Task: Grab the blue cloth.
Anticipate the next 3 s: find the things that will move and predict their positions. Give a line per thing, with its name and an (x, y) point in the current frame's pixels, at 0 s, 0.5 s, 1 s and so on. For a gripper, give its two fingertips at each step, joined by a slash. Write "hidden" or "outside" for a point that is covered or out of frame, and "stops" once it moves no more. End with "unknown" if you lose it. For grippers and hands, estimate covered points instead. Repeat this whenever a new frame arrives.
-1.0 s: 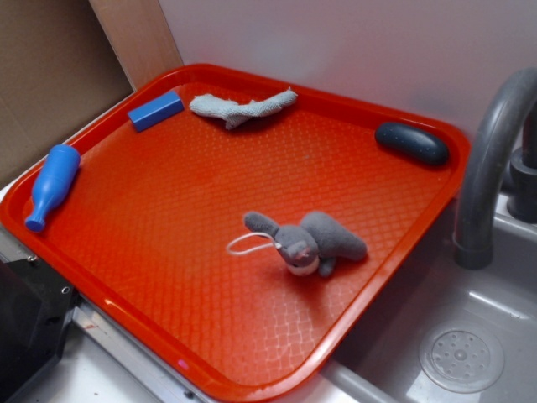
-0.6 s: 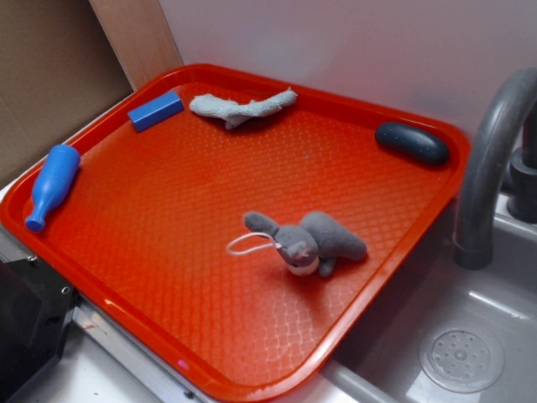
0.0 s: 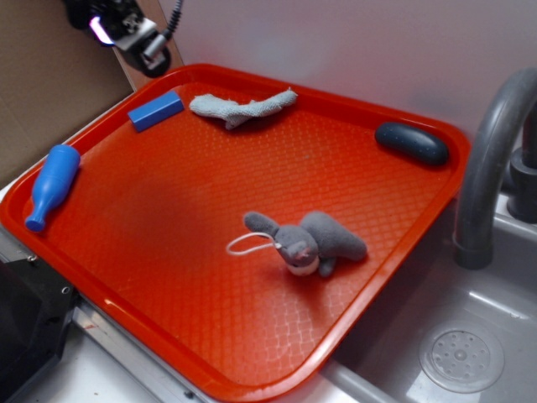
light blue cloth: (242, 108) (242, 108) (242, 108) (237, 110) (231, 111) (207, 108) (138, 68)
robot's right gripper: (107, 41)/(144, 60) (114, 45)/(150, 63) (167, 64)/(202, 84) (228, 95)/(258, 124) (241, 96)/(264, 115) (222, 97)/(233, 104) (160, 58)/(171, 61)

